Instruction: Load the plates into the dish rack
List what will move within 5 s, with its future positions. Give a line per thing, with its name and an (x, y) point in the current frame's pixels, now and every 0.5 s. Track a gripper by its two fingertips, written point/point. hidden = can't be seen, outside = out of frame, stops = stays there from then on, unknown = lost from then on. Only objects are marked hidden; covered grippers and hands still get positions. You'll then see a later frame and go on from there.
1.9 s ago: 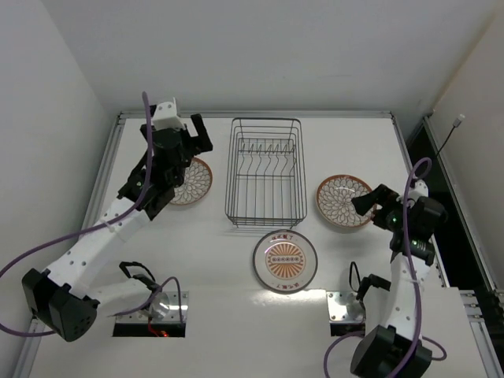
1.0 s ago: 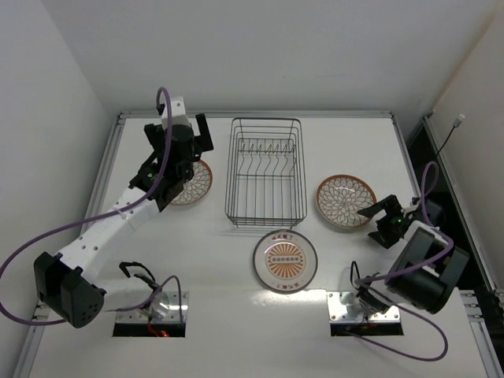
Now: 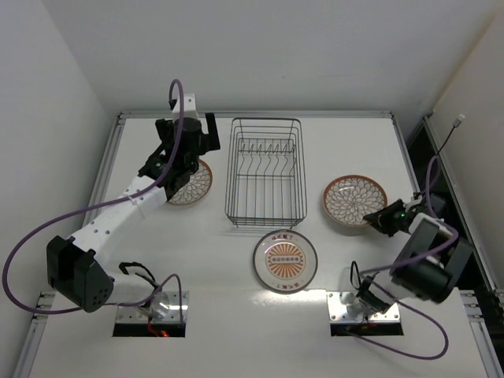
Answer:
floral plate with brown rim: (355, 201) (384, 131) (318, 140) (309, 143) (299, 144) (295, 143) (296, 145) (298, 146) (295, 146) (290, 146) (285, 147)
right gripper: (363, 217)/(369, 223) (395, 154)/(397, 163) (330, 146)/(335, 150) (308, 140)/(313, 143) (291, 139)/(297, 141) (285, 140)/(291, 141) (286, 141)/(292, 143) (288, 143)/(294, 145) (285, 142)/(291, 143) (282, 140)/(288, 139) (277, 138)/(284, 135)

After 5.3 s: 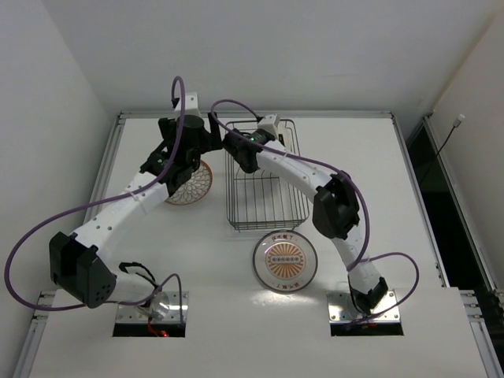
orange sunburst plate: (285, 261) (285, 261) (285, 261) (285, 261) (285, 261) (284, 261) (276, 259) (276, 256) (278, 258) (278, 259) (273, 258)
left gripper: (163, 119)/(212, 113) (164, 120)/(213, 113) (169, 119)/(217, 115) stops
right gripper: (275, 139)/(281, 137) (266, 144)/(290, 142) (288, 160)/(326, 161) (302, 182)/(345, 186) (298, 216)/(328, 225) (296, 248)/(313, 259) (300, 254)/(308, 260) (304, 257)/(310, 261) (306, 258)/(311, 262) (303, 263)/(309, 268) (297, 263)/(304, 269)

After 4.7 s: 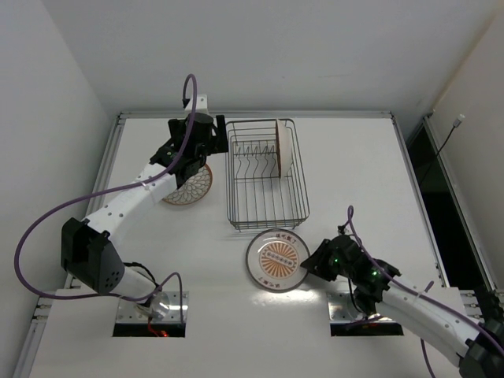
floral plate with brown rim: (283, 148) (283, 148) (283, 148) (283, 148) (283, 148) (283, 148) (283, 148) (284, 148) (285, 148) (295, 147) (295, 147)
orange sunburst plate: (278, 260) (270, 257) (283, 263) (297, 235) (287, 182) (263, 140) (265, 131) (261, 129) (272, 141) (281, 154) (282, 148)
left gripper: (173, 120)/(220, 116) (173, 120)/(220, 116) (171, 120)/(219, 116) (171, 121)/(219, 116) (172, 121)/(219, 117) (171, 121)/(218, 117) (170, 122)/(217, 117) (165, 124)/(213, 118) (159, 126)/(209, 120) (147, 126)/(197, 113) (139, 130)/(187, 110)
right gripper: (301, 265)/(309, 271) (295, 262)/(301, 267) (308, 263)/(313, 267) (325, 234)/(329, 238) (306, 179)/(312, 184) (266, 136)/(273, 139) (261, 127)/(270, 128) (255, 124)/(264, 126) (268, 134)/(277, 136) (277, 146)/(287, 149) (278, 139)/(287, 141)

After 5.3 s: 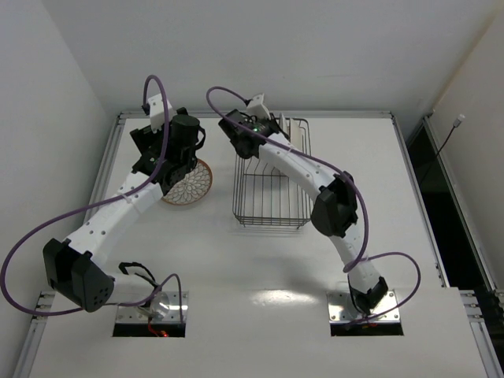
floral plate with brown rim: (184, 181) (184, 181) (184, 181) (184, 181) (184, 181) (184, 181) (183, 181) (178, 179) (171, 176) (181, 121) (227, 121)
left gripper: (134, 132)/(182, 109) (134, 131)/(182, 108) (135, 131)/(183, 108) (148, 129)/(195, 117) (190, 166)/(218, 170) (204, 183)/(224, 191) (205, 187)/(221, 194) (196, 182)/(207, 187) (189, 179)/(195, 182) (196, 111)/(202, 113) (230, 113)/(235, 112)
right gripper: (279, 135)/(287, 137) (268, 137)/(285, 131) (247, 134)/(288, 111) (243, 186)/(285, 169) (310, 205)/(341, 205) (336, 217)/(373, 215) (335, 229)/(387, 220) (333, 229)/(386, 220) (331, 229)/(383, 220) (329, 230)/(381, 220) (327, 230)/(379, 219)

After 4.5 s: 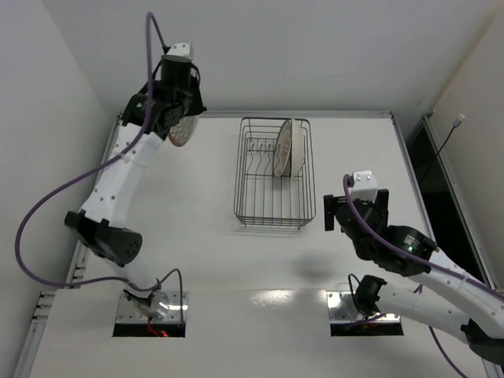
floral plate with brown rim: (182, 118) (229, 121) (268, 127) (269, 132) (267, 139) (265, 143) (268, 145) (272, 147) stops
left gripper: (196, 108)/(202, 109) (232, 113)/(236, 112) (263, 120)/(266, 116) (265, 123)/(268, 120) (263, 129)/(266, 126) (263, 133)/(265, 130) (269, 137)/(272, 134) (272, 141)/(283, 136) (256, 144)/(296, 131) (249, 145)/(281, 132) (242, 147)/(266, 133)
right gripper: (329, 230)/(381, 220) (327, 230)/(379, 219) (326, 230)/(377, 219) (324, 230)/(375, 218) (323, 230)/(374, 218) (322, 231)/(373, 218) (321, 232)/(372, 219) (320, 233)/(371, 219) (320, 233)/(370, 219) stops

